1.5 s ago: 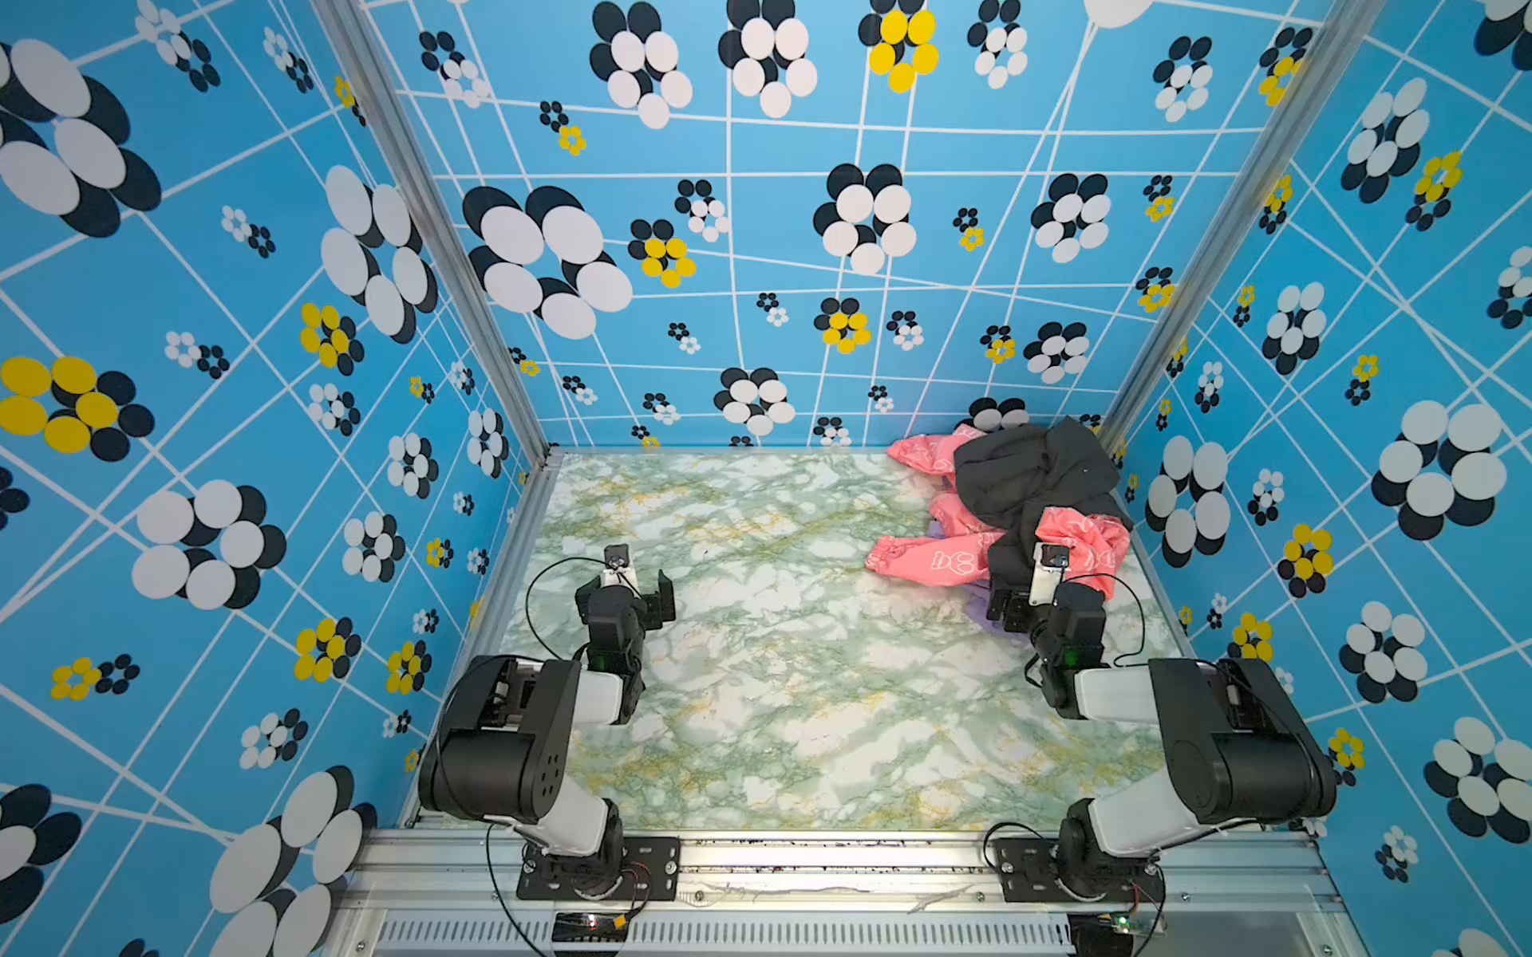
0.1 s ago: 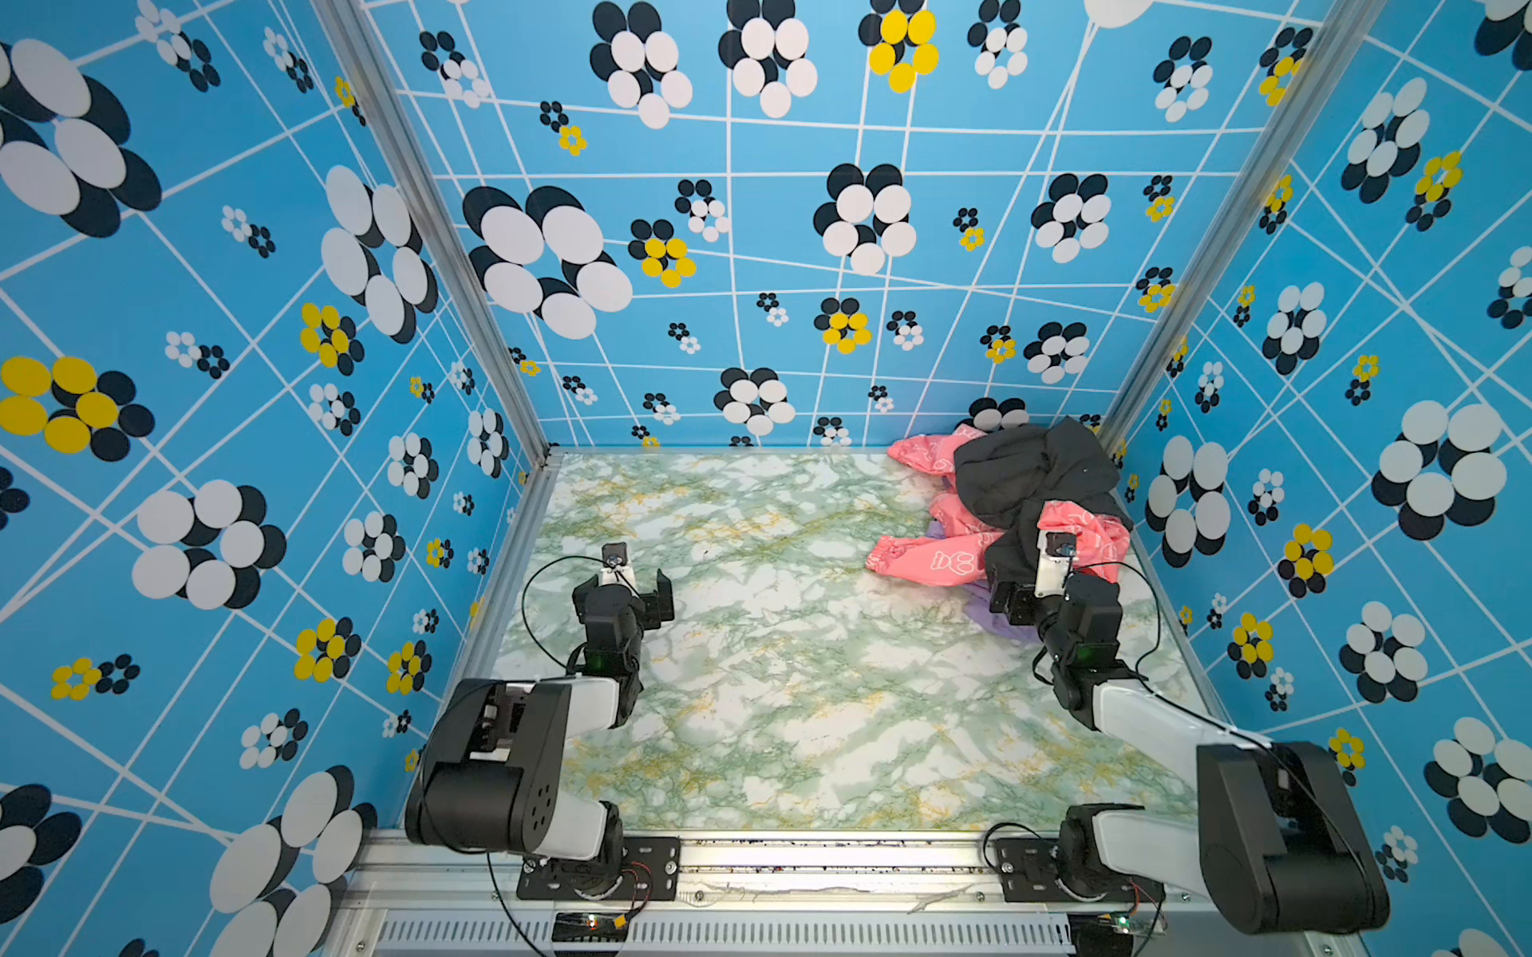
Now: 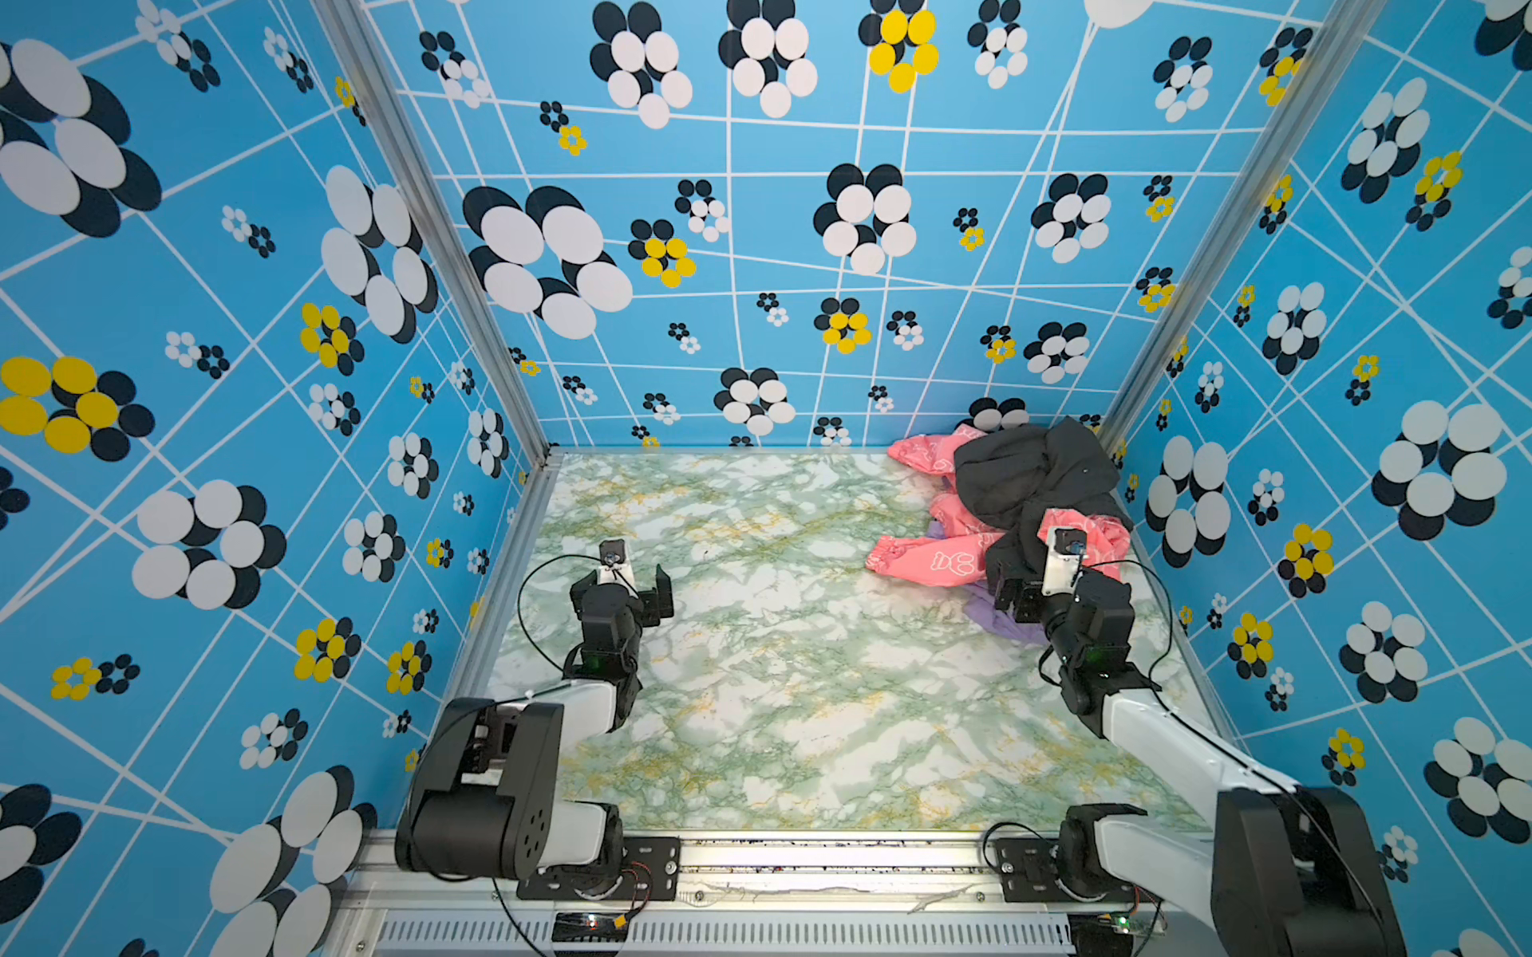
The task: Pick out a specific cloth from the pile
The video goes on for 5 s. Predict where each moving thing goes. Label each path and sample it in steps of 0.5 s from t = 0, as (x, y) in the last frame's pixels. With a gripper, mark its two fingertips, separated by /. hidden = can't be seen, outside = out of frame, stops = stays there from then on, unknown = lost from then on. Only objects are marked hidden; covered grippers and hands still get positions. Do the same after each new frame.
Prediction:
purple cloth with white lettering: (996, 581) (996, 581) (996, 581) (996, 581) (995, 581) (993, 581) (994, 580) (1000, 572) (1005, 557) (1000, 535) (987, 521)
pink patterned cloth: (993, 531) (993, 531) (993, 531) (993, 531) (995, 533) (998, 538) (999, 538) (1002, 538) (1010, 535) (1022, 533) (1035, 543)
robot's left gripper: (597, 569)/(656, 566) (586, 556)/(650, 551) (589, 572)/(651, 560) (606, 580)/(666, 572) (619, 583)/(678, 579) (624, 585)/(682, 582) (627, 585)/(685, 581) (631, 582)/(689, 580) (640, 577)/(698, 578) (669, 564)/(724, 573) (676, 556)/(732, 569)
robot's right gripper: (1000, 562)/(1061, 562) (1042, 571)/(1111, 581) (1023, 596)/(1082, 619) (1013, 609)/(1049, 633) (1005, 611)/(1028, 629) (1001, 614)/(1016, 626) (1008, 617)/(1009, 618) (1029, 573)/(1030, 574) (1040, 526)/(1041, 527) (1041, 481)/(1042, 482) (1034, 448)/(1035, 449)

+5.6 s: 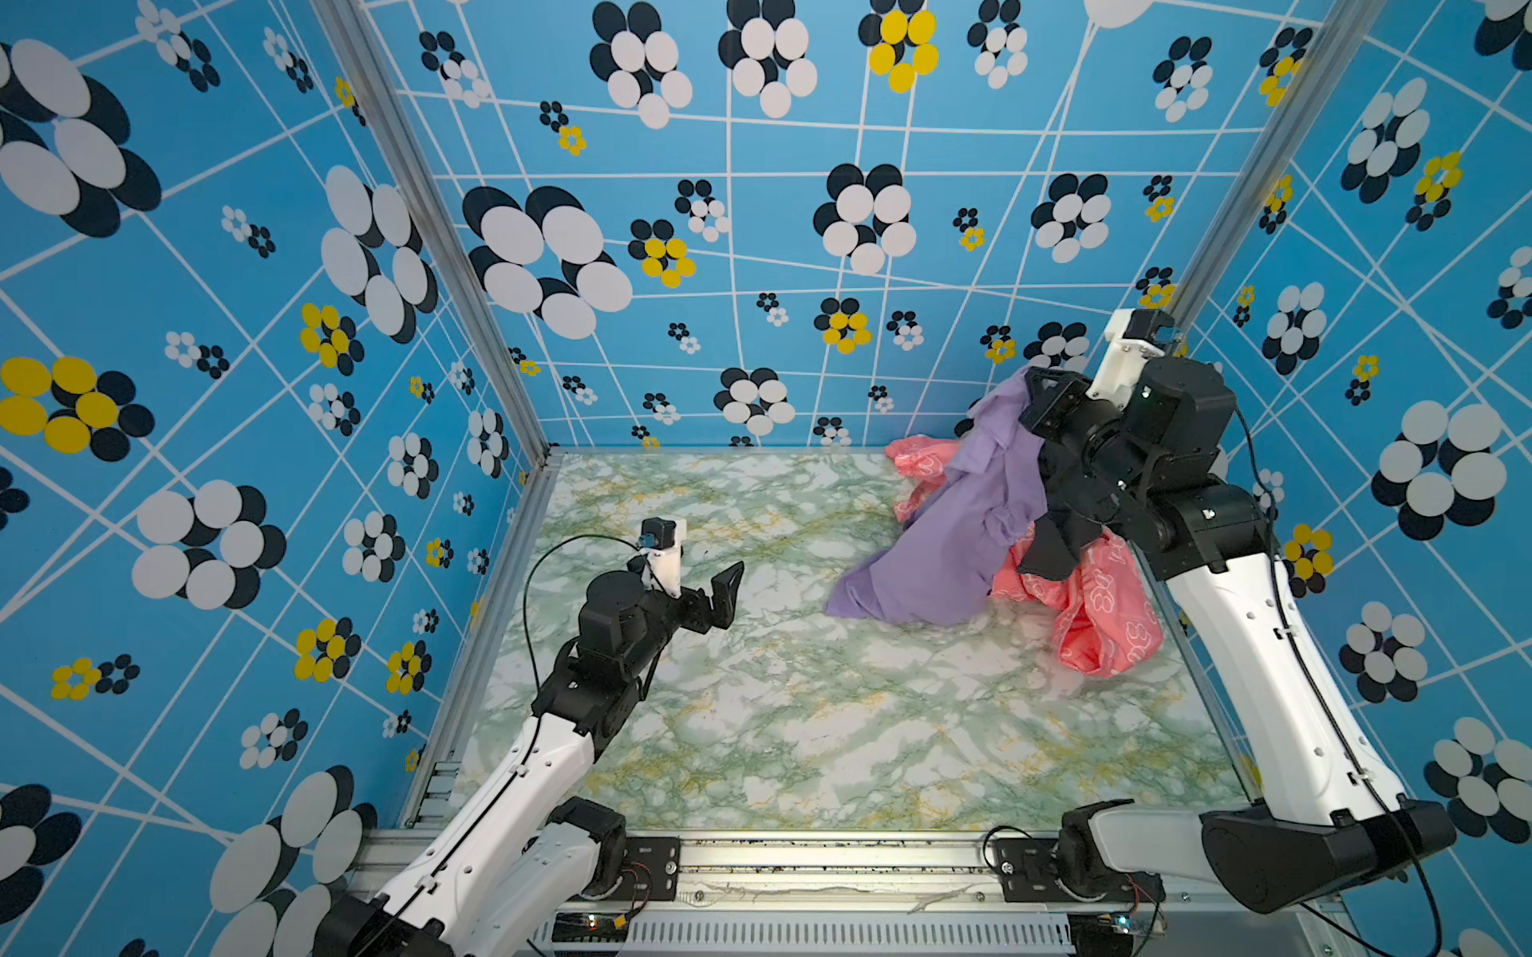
purple cloth with white lettering: (950, 534) (903, 572) (898, 583) (893, 583) (873, 572) (818, 548) (788, 524) (750, 491) (693, 443) (649, 397) (641, 431)
pink patterned cloth: (1053, 557) (1027, 567) (1027, 567) (1027, 567) (1025, 567) (1019, 564) (1014, 562) stops
robot's left gripper: (687, 547)/(744, 564) (756, 520)/(804, 552) (815, 504)/(850, 533) (845, 503)/(845, 504) (804, 456)/(804, 457) (777, 407)/(777, 408) (750, 373)/(751, 374) (688, 326)/(689, 326) (634, 267)/(634, 267) (572, 204)/(573, 204) (604, 327)/(605, 327)
robot's right gripper: (1028, 372)/(1030, 373) (892, 466)/(893, 466) (853, 487)/(854, 487) (850, 484)/(853, 483) (844, 496)/(876, 480) (838, 517)/(873, 492) (827, 516)/(867, 487) (821, 512)/(867, 480) (819, 496)/(867, 463) stops

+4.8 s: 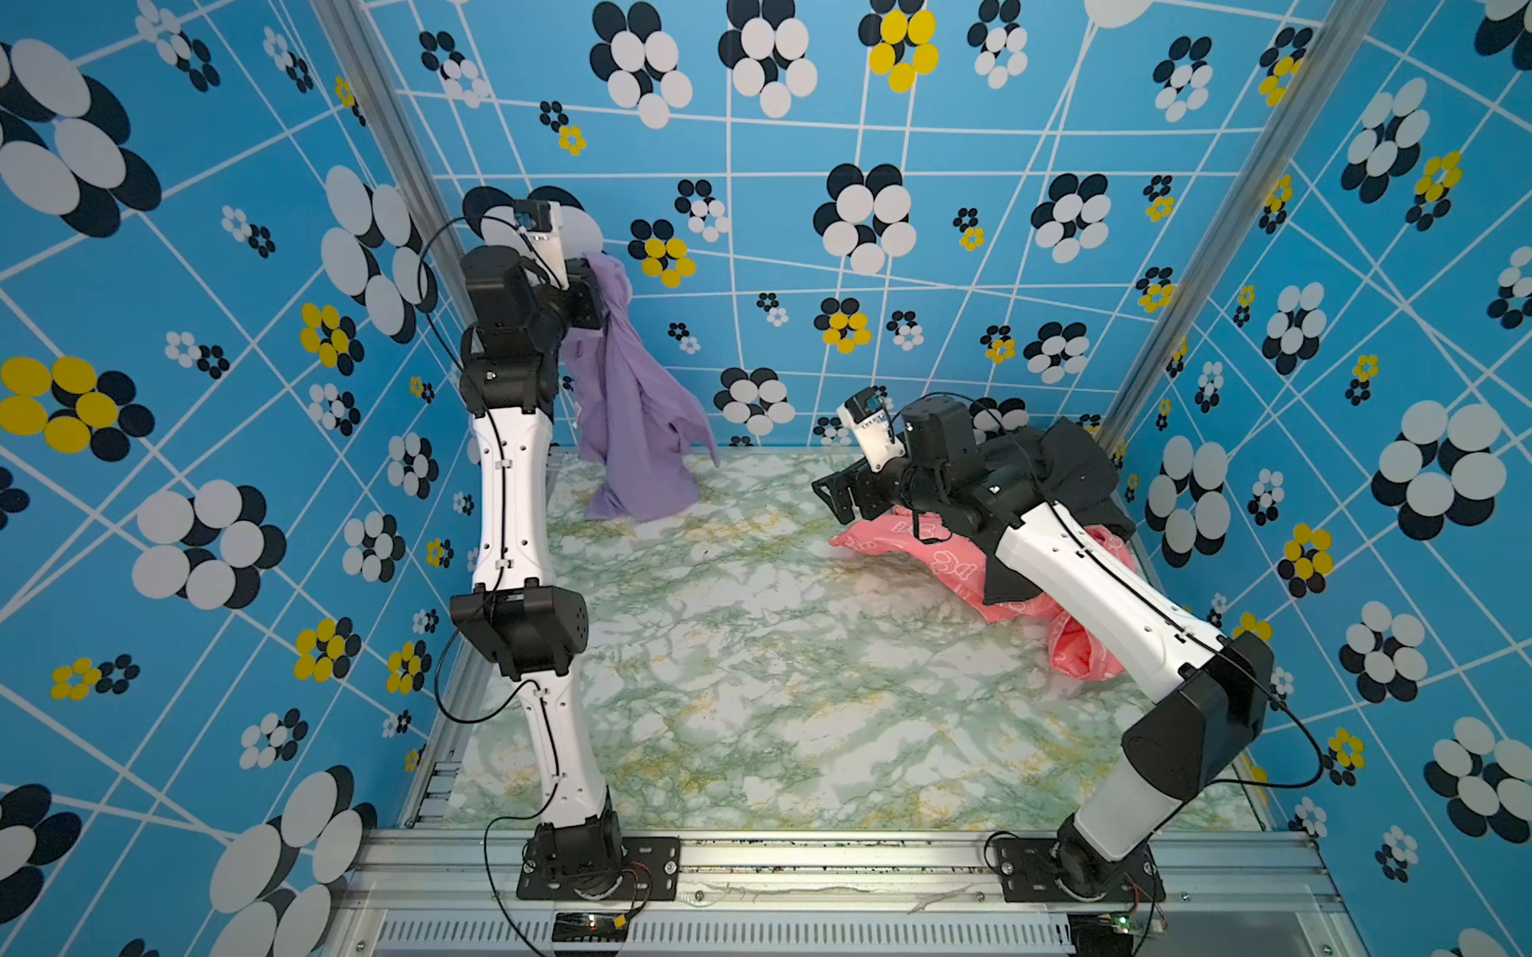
purple cloth with white lettering: (634, 412) (655, 470) (663, 497) (663, 513) stops
robot's left gripper: (585, 260)/(586, 260) (608, 418)/(609, 418) (618, 501)/(618, 501) (595, 519)/(653, 518) (615, 463)/(669, 458) (606, 526)/(662, 520) (570, 583)/(629, 570) (578, 580)/(634, 568) (585, 573)/(642, 564) (604, 582)/(659, 579) (613, 568)/(668, 570)
robot's right gripper: (815, 486)/(864, 455) (814, 485)/(864, 457) (806, 483)/(855, 457) (802, 485)/(850, 463) (811, 500)/(859, 477) (916, 517)/(975, 510) (986, 563)/(1047, 571) (997, 561)/(1058, 567) (1003, 562)/(1062, 570) stops

